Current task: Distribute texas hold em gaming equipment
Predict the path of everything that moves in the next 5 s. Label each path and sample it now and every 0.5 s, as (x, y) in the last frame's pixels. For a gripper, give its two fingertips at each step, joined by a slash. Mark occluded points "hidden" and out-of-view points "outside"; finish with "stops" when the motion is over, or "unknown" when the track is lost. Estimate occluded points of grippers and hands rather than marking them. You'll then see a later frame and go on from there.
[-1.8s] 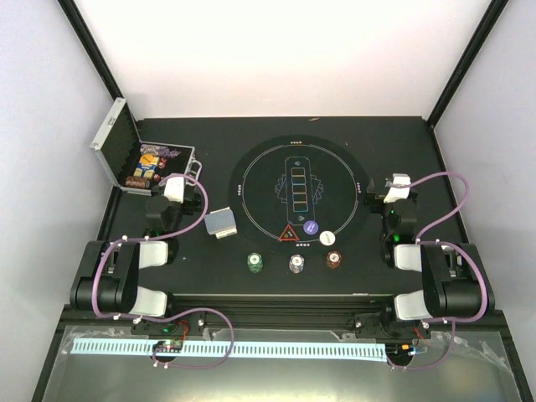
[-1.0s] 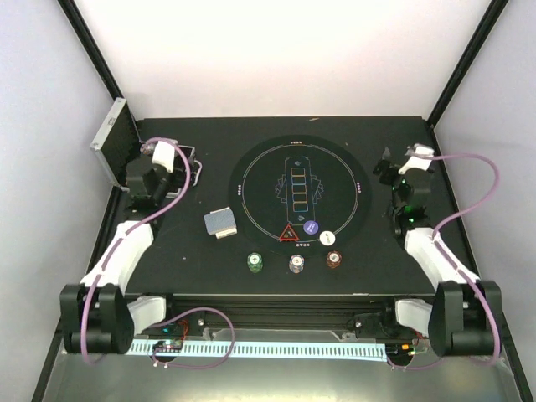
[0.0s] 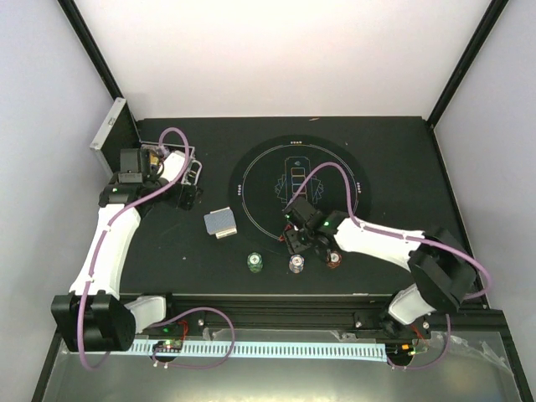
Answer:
red triangular all-in marker: (289, 234) hidden hidden hidden (279, 227) hidden hidden (246, 187) stops
left gripper: (193, 203)/(199, 193) (194, 199)/(200, 189) (195, 195)/(201, 185) (194, 189)/(200, 179) (193, 188)/(199, 178) (193, 188)/(199, 178) (193, 190)/(199, 180) (194, 192)/(200, 181) (196, 189)/(202, 179) stops
right gripper: (286, 244)/(295, 234) (286, 241)/(294, 233) (285, 239)/(294, 232) (279, 234)/(288, 227) (280, 234)/(289, 227) (272, 227)/(281, 221) (260, 209)/(268, 201) (258, 199)/(265, 190) (306, 233)/(317, 224) stops

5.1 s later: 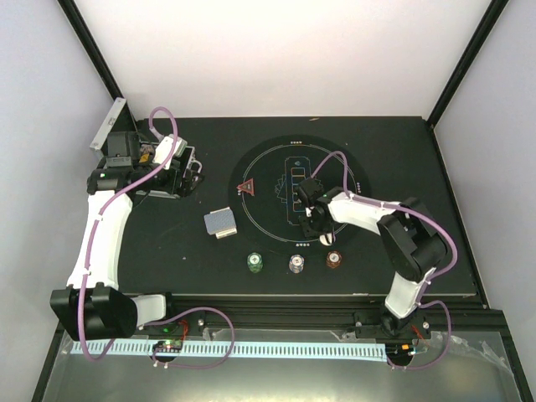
left gripper: (196, 187)/(202, 177) (196, 188)/(202, 178) (197, 190)/(203, 180) (198, 193)/(204, 184) (197, 203)/(203, 194) (195, 210)/(201, 202) (194, 212)/(201, 204) (194, 210)/(201, 201) (194, 208)/(201, 199) (194, 206)/(201, 197) (194, 204)/(200, 195)
right gripper: (307, 228)/(318, 222) (300, 190)/(311, 186) (291, 160)/(302, 157) (291, 160)/(304, 157) (304, 196)/(318, 191) (317, 231)/(330, 223) (320, 241)/(333, 234) (324, 241)/(335, 234) (326, 238)/(338, 231) (300, 249)/(309, 239) (274, 260)/(280, 247)

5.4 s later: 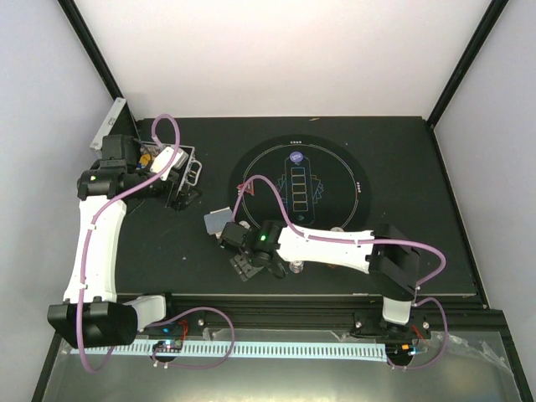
left gripper: (193, 202)/(200, 193) (186, 204)/(193, 195) (182, 204)/(189, 195) stops
right gripper: (250, 269)/(255, 255) (252, 267)/(256, 255) (253, 267)/(256, 255) (253, 266)/(256, 255) (253, 266)/(256, 255) (253, 261)/(257, 249) (253, 250)/(257, 239) (253, 240)/(258, 228) (256, 210)/(263, 200) (256, 198)/(264, 189) (255, 198)/(263, 188)

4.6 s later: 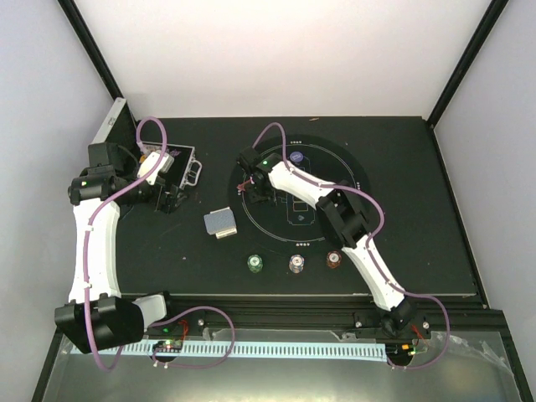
right gripper: (255, 198)/(263, 188) (255, 198)/(263, 188) (253, 198)/(263, 187) (246, 246)/(252, 232) (249, 266)/(253, 252) (252, 268)/(256, 256) (253, 268)/(256, 256) (253, 268)/(256, 256) (265, 218)/(270, 207) (292, 170)/(302, 165) (296, 170)/(307, 165)

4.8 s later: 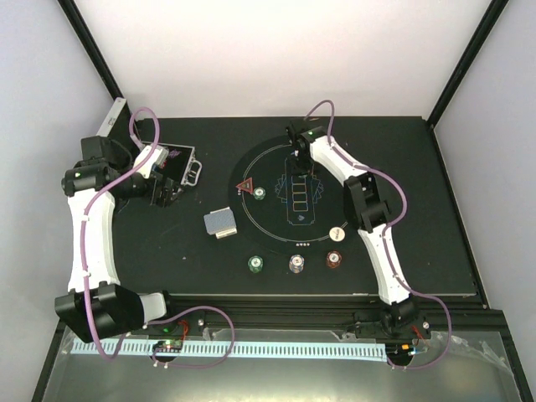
right gripper: (296, 170)/(307, 165) (296, 169)/(307, 164) (296, 170)/(307, 165) (295, 170)/(308, 165) (293, 170)/(307, 165) (269, 213)/(278, 203) (252, 263)/(257, 249) (253, 270)/(257, 258) (253, 270)/(257, 258) (258, 263)/(263, 252) (268, 251)/(274, 240)

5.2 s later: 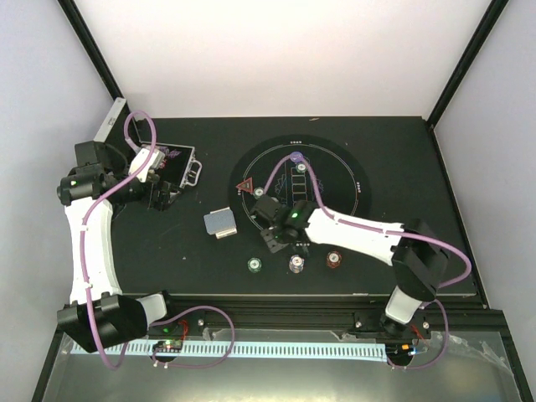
right gripper: (273, 245)/(279, 234) (309, 234)/(319, 225) (317, 229)/(327, 221) (311, 223)/(322, 215) (301, 237)/(311, 227) (291, 268)/(299, 255) (293, 268)/(299, 256) (293, 268)/(299, 256) (291, 264)/(297, 252) (276, 237)/(282, 226) (259, 212)/(266, 202)

